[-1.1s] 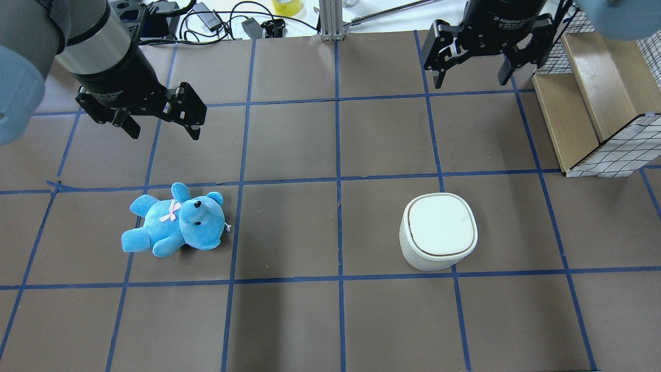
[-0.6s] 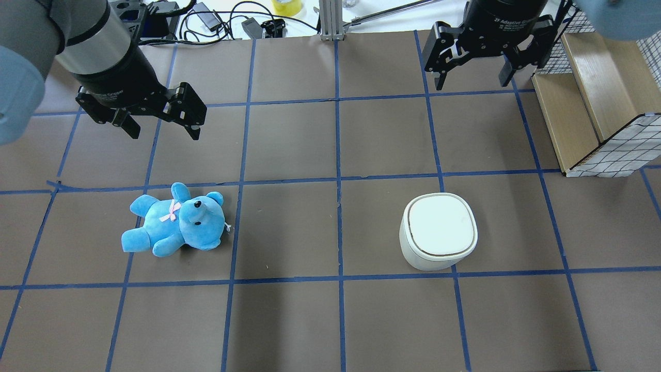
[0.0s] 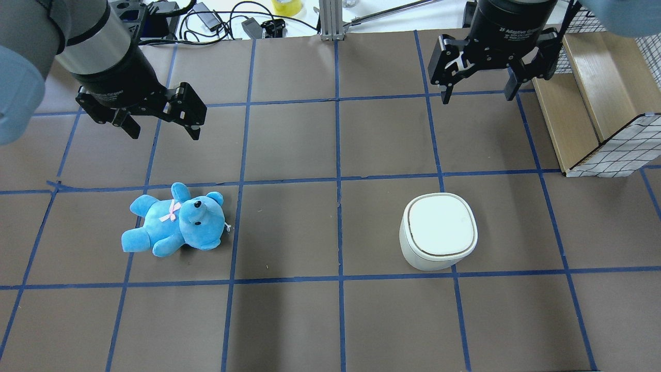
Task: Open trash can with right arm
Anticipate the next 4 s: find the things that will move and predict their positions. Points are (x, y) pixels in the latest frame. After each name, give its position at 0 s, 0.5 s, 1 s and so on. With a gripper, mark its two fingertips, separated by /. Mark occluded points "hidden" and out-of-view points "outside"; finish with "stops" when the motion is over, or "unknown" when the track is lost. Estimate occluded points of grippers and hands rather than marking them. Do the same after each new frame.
robot's right gripper: (447, 100)/(506, 97) (460, 148)/(489, 146) (466, 198)/(466, 198) (458, 223)/(458, 223) (456, 231)/(456, 231) (454, 223)/(458, 223) (451, 165)/(495, 167) (445, 112)/(507, 115) (443, 97)/(505, 100)

